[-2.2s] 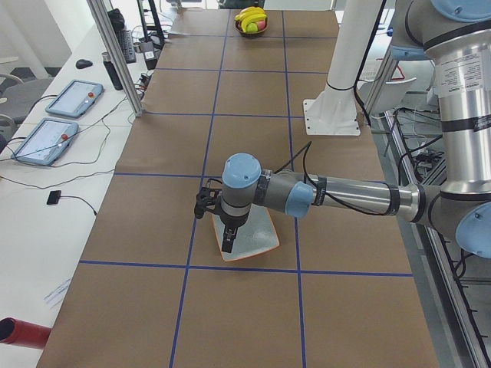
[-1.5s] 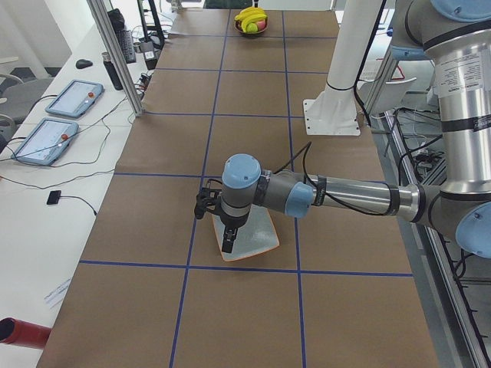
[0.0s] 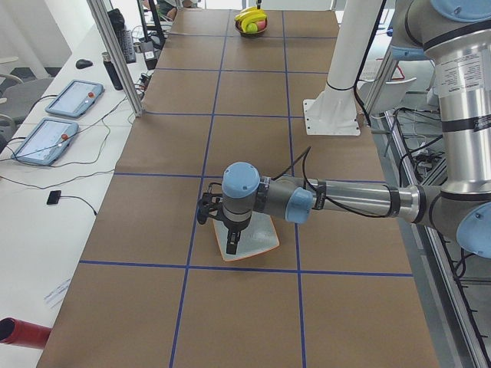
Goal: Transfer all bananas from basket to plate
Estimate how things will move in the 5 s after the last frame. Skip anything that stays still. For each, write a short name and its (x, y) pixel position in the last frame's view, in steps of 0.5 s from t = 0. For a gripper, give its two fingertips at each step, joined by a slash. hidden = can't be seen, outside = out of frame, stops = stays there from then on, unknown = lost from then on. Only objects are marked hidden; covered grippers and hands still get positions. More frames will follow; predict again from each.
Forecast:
long yellow banana: (254, 18) (254, 18) (254, 18) (254, 18) (254, 18) (254, 18) (254, 18) (254, 18) (252, 17) (248, 15) (241, 23)
robot's left gripper: (233, 248)/(238, 222) (231, 244)/(237, 219) (230, 243)/(237, 218) (231, 243)/(237, 218) (230, 243)/(235, 217) (230, 242)/(234, 216) (229, 242)/(234, 216) (229, 241)/(233, 215) (228, 240)/(233, 214) (228, 239)/(233, 213) (217, 219)/(221, 194)
robot's right gripper: (260, 11)/(259, 6) (261, 14)/(260, 8) (261, 17)/(260, 10) (262, 18)/(261, 11) (262, 20)/(261, 14) (263, 21)/(262, 15) (263, 21)/(262, 16) (263, 21)/(262, 16) (261, 21)/(260, 17) (257, 19)/(257, 16) (250, 19)/(249, 16)

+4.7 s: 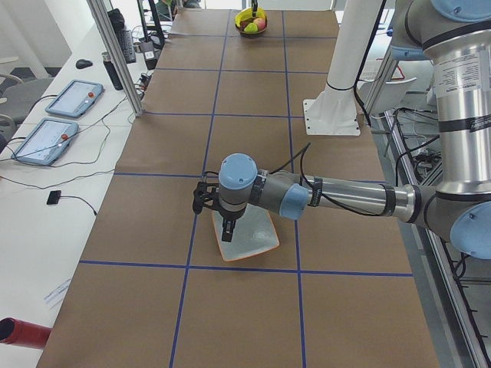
long yellow banana: (247, 15) (236, 28) (227, 42) (233, 59) (237, 66) (240, 68) (241, 68) (241, 68) (241, 67) (241, 67) (239, 73)
robot's left gripper: (226, 236)/(231, 211) (208, 201)/(213, 176) (200, 144)/(203, 123) (208, 105)/(210, 86) (215, 88)/(215, 68) (222, 81)/(221, 62) (227, 79)/(226, 59) (227, 77)/(226, 58) (226, 75)/(226, 58) (226, 71)/(226, 62) (227, 71)/(226, 63)
robot's right gripper: (255, 18)/(255, 15) (245, 24)/(244, 21) (236, 47)/(236, 45) (239, 65)/(241, 64) (246, 71)/(248, 70) (246, 71)/(249, 72) (244, 70)/(247, 71) (244, 69)/(247, 70) stops

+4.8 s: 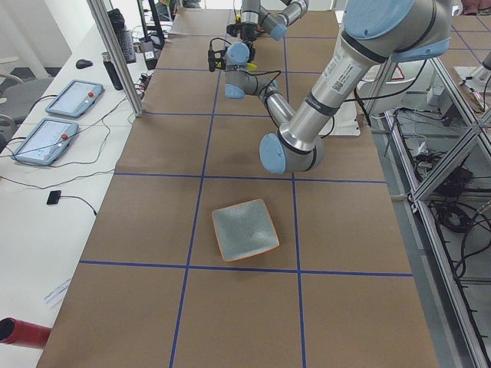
long yellow banana: (241, 67) (236, 86) (232, 104) (231, 137) (235, 183) (238, 228) (242, 230) (246, 232) stops
robot's left gripper: (227, 70)/(226, 62) (227, 77)/(227, 69) (223, 107)/(223, 99) (212, 160)/(212, 151) (222, 213)/(222, 204) (228, 234)/(228, 225) (235, 237)/(234, 228) (237, 240)/(237, 231) (238, 242)/(237, 221) (236, 217)/(237, 194) (232, 194)/(233, 171)
robot's right gripper: (245, 67)/(248, 69) (243, 62)/(250, 66) (237, 58)/(244, 61) (233, 55)/(239, 56) (231, 54)/(237, 55) (230, 56)/(236, 57) (230, 57)/(236, 57) (230, 57)/(236, 57) (231, 58)/(236, 58) (230, 56)/(235, 56) (233, 42)/(236, 39)

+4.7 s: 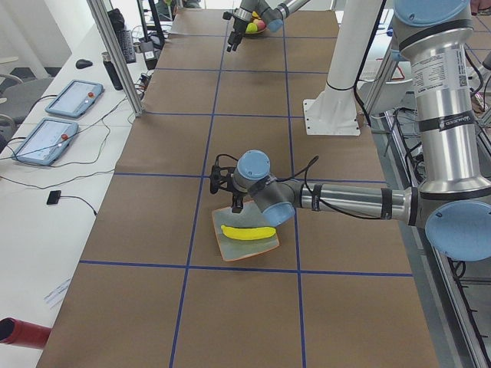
curved yellow banana: hidden hidden hidden (248, 15) (248, 15) (248, 15) (247, 15) (247, 15) (245, 15) (238, 14) (231, 14)
robot's left gripper: (234, 207)/(236, 184) (228, 185)/(230, 162) (225, 177)/(226, 155) (225, 176)/(226, 155) (225, 175)/(226, 154) (225, 175)/(227, 153) (225, 175)/(227, 153) (226, 175)/(227, 153) (226, 173)/(228, 151) (223, 164)/(224, 142) (216, 139)/(218, 119)
robot's right gripper: (229, 52)/(234, 52) (237, 31)/(239, 28) (243, 13)/(242, 8) (249, 10)/(247, 5) (253, 14)/(251, 10) (255, 15)/(252, 11) (254, 16)/(253, 14) (252, 15)/(251, 13) (249, 10)/(248, 8) (244, 5)/(243, 4) (232, 12)/(232, 12)

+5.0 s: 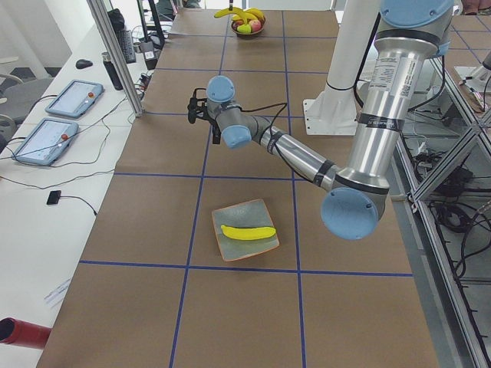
curved yellow banana: (231, 13) (231, 32) (232, 51) (232, 67) (231, 72) (231, 76) (231, 77) (232, 78) (232, 77) (234, 87) (235, 99)
robot's left gripper: (216, 140)/(218, 120) (214, 120)/(218, 101) (215, 107)/(219, 88) (224, 96)/(229, 78) (233, 91)/(239, 72) (238, 88)/(245, 70) (241, 87)/(248, 69) (242, 87)/(248, 71) (242, 87)/(248, 72) (244, 84)/(246, 76) (246, 101)/(247, 93)
robot's right gripper: (232, 12)/(232, 11) (224, 34)/(225, 33) (224, 50)/(225, 49) (226, 64)/(227, 64) (230, 69)/(232, 70) (233, 75)/(235, 76) (234, 78)/(236, 79) (235, 77)/(236, 79) (235, 77)/(237, 78) (235, 73)/(238, 76) (234, 63)/(238, 66)

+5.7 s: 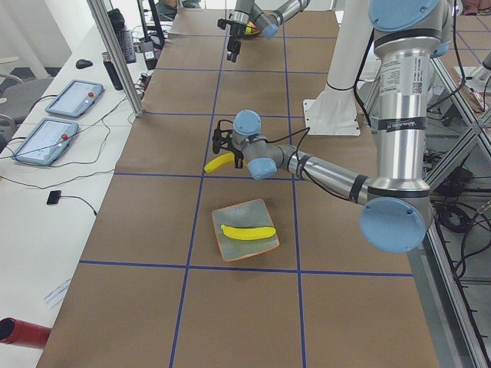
curved yellow banana: (228, 161) (233, 187) (237, 211) (242, 220) stops
robot's left gripper: (237, 162)/(238, 153) (240, 200)/(241, 191) (245, 214)/(245, 205) (244, 220)/(246, 204) (242, 216)/(244, 195) (232, 191)/(236, 171) (227, 180)/(230, 160) stops
robot's right gripper: (229, 61)/(234, 63) (229, 61)/(233, 63) (229, 62)/(233, 63) (229, 62)/(233, 63) (227, 58)/(232, 59) (228, 43)/(232, 42) (236, 20)/(239, 17) (248, 9)/(251, 4) (256, 11)/(259, 4) stops

